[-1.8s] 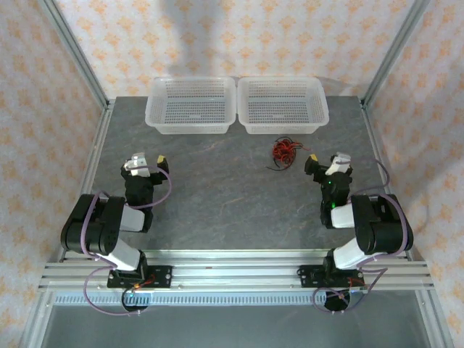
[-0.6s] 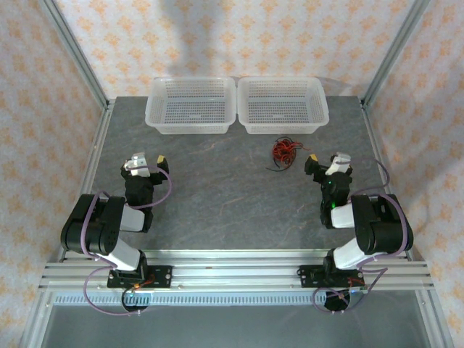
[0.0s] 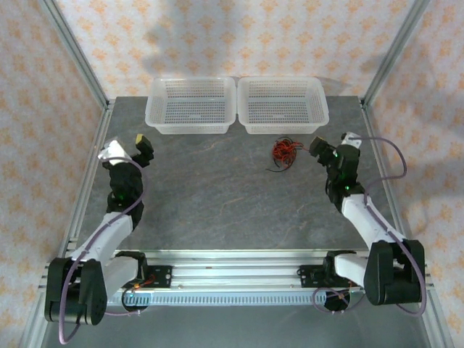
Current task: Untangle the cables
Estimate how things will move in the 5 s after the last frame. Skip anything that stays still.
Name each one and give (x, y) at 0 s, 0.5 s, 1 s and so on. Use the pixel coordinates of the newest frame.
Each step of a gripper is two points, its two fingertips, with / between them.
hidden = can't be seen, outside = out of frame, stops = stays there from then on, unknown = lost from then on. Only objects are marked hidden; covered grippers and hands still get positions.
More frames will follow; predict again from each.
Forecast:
red cable: (285, 151) (285, 151) (279, 158) (269, 170) (251, 190) (255, 190) (252, 192) (248, 193) (249, 196) (250, 200) (251, 190)
black cable: (283, 154) (283, 154) (278, 162) (270, 173) (252, 194) (254, 193) (252, 196) (247, 196) (248, 199) (249, 202) (249, 194)
tangle of red and black cables: (285, 153) (285, 153) (279, 160) (269, 171) (251, 192) (254, 192) (252, 194) (248, 194) (249, 198) (250, 202) (250, 192)
robot's left gripper: (114, 148)/(138, 136) (150, 155)/(172, 146) (174, 166)/(197, 160) (187, 162)/(210, 158) (218, 181)/(240, 183) (235, 194)/(252, 199) (244, 195)/(244, 195) (232, 193)/(232, 193) (236, 189)/(236, 189) (238, 194)/(238, 195) (237, 188)/(238, 189)
robot's right gripper: (320, 140)/(341, 150) (282, 150)/(300, 160) (288, 156)/(288, 156) (269, 176)/(269, 176) (258, 193)/(271, 196) (273, 172)/(287, 182) (261, 179)/(275, 190) (250, 186)/(265, 193) (247, 180)/(262, 181) (250, 191)/(261, 190) (252, 187)/(252, 187)

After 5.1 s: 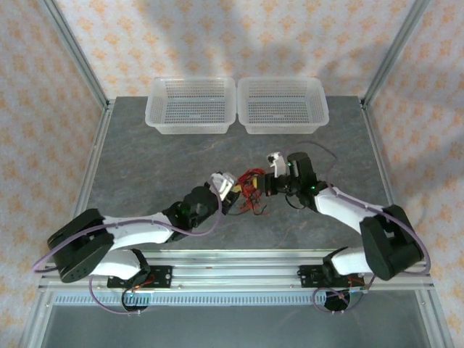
red cable: (251, 188) (264, 184) (264, 184) (253, 193) (250, 196) stops
black cable: (249, 192) (262, 187) (262, 186) (251, 196) (246, 199) (246, 199) (247, 198) stops
tangle of red and black cables: (250, 190) (263, 186) (263, 186) (252, 195) (248, 199) stops
robot's left gripper: (232, 180)/(239, 186) (235, 167)/(254, 179) (248, 179)/(264, 189) (239, 186)/(239, 186) (234, 193)/(234, 193) (234, 192)/(234, 192) (227, 190)/(227, 190) (213, 176)/(224, 178) (225, 186)/(237, 191) (232, 188)/(233, 188) (233, 191)/(233, 192)
robot's right gripper: (255, 181)/(256, 181) (272, 178)/(274, 178) (268, 178)/(269, 178) (261, 188)/(262, 188) (265, 188)/(275, 192) (260, 184)/(276, 191) (266, 192)/(266, 192) (256, 174)/(256, 174) (249, 180)/(249, 180) (252, 185)/(257, 182) (255, 182)/(270, 188)

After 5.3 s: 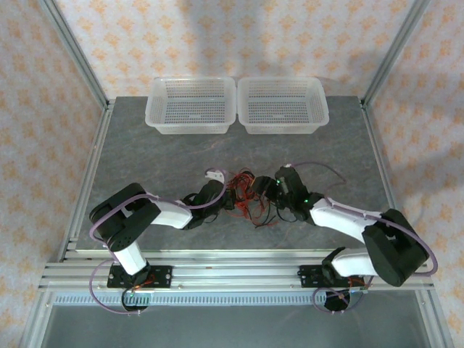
red cable: (249, 196) (249, 196) (249, 192) (252, 186) (256, 185) (261, 184) (261, 184) (260, 184) (262, 185) stops
black cable: (247, 194) (247, 193) (245, 188) (244, 183) (244, 182) (244, 181) (245, 181) (241, 181) stops
tangle of red and black cables: (248, 196) (248, 196) (247, 192) (246, 189) (247, 187) (249, 186) (250, 185) (245, 184) stops
robot's left gripper: (234, 191)/(234, 191) (233, 193)/(234, 193) (230, 191)/(230, 191) (219, 181)/(220, 181) (210, 173)/(219, 174) (216, 173)/(231, 178) (243, 178)/(257, 182) (227, 180)/(242, 181) (197, 180)/(212, 180) (195, 167)/(216, 167) (194, 167)/(220, 169)
robot's right gripper: (255, 184)/(268, 193) (253, 192)/(263, 199) (259, 190)/(259, 190) (267, 183)/(268, 182) (279, 181)/(285, 181) (273, 175)/(291, 182) (273, 184)/(289, 192) (281, 189)/(291, 193) (297, 188)/(302, 189) (292, 173)/(305, 176) (275, 164)/(290, 170)

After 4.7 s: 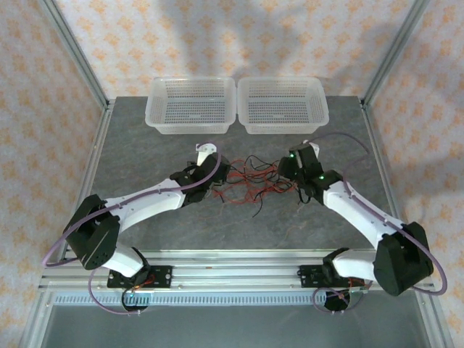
red cable: (264, 186) (264, 186) (264, 186) (264, 186) (262, 171) (269, 137) (277, 92) (283, 47) (285, 70) (286, 100) (288, 112)
robot's left gripper: (197, 165)/(218, 166) (197, 166)/(225, 169) (200, 165)/(227, 167) (201, 169)/(226, 171) (205, 170)/(226, 174) (218, 176)/(239, 184) (220, 176)/(241, 185) (217, 175)/(241, 184) (214, 177)/(236, 184) (209, 177)/(231, 184) (199, 173)/(223, 176)
robot's right gripper: (285, 165)/(302, 170) (261, 174)/(275, 180) (262, 186)/(273, 193) (264, 189)/(264, 190) (262, 151)/(262, 151) (272, 118)/(272, 118) (284, 61)/(284, 61) (283, 30)/(283, 30) (272, 51)/(272, 51) (269, 100)/(269, 100) (265, 108)/(283, 110)

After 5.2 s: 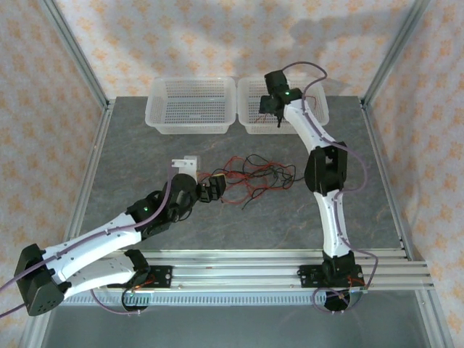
black cable: (240, 178) (240, 178) (240, 178) (240, 178) (240, 178) (241, 176) (241, 165) (249, 163) (248, 153) (244, 140) (232, 124)
tangle of red and black cables: (248, 178) (248, 178) (248, 178) (248, 178) (248, 178) (248, 178) (246, 178) (245, 180) (245, 183) (248, 186) (264, 186)
robot's left gripper: (197, 174)/(221, 175) (202, 180)/(217, 179) (210, 169)/(221, 170) (211, 171)/(221, 173) (211, 168)/(220, 170) (215, 168)/(215, 168) (219, 148)/(219, 148) (236, 149)/(236, 149) (230, 130)/(230, 130) (216, 102)/(216, 102) (187, 76)/(187, 76)
robot's right gripper: (267, 108)/(286, 110) (284, 107)/(302, 111) (286, 149)/(300, 153) (287, 150)/(300, 155) (287, 152)/(300, 156) (286, 152)/(299, 157) (272, 167)/(284, 171) (246, 160)/(256, 165) (254, 171)/(263, 175) (267, 178)/(275, 183) (290, 180)/(297, 186)

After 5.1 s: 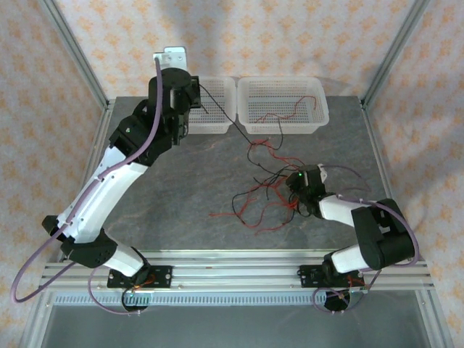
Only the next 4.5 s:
black cable: (229, 121) (217, 124) (193, 120) (204, 118) (203, 107) (201, 101) (201, 111) stops
tangle of red and black cables: (267, 186) (278, 184) (283, 182) stops
robot's left gripper: (178, 73)/(178, 73) (172, 86)/(172, 86) (153, 93)/(153, 93) (169, 82)/(169, 82) (187, 54)/(187, 54) (186, 62)/(186, 62) (188, 90)/(195, 90) (185, 94)/(202, 94) (179, 93)/(199, 91) (194, 131)/(214, 131)
robot's right gripper: (292, 179)/(299, 186) (315, 164)/(321, 172) (324, 167)/(330, 175) (305, 160)/(318, 172) (304, 162)/(317, 174) (302, 171)/(316, 183) (301, 173)/(315, 185) (285, 179)/(300, 189) (276, 190)/(291, 196) (278, 194)/(286, 197)

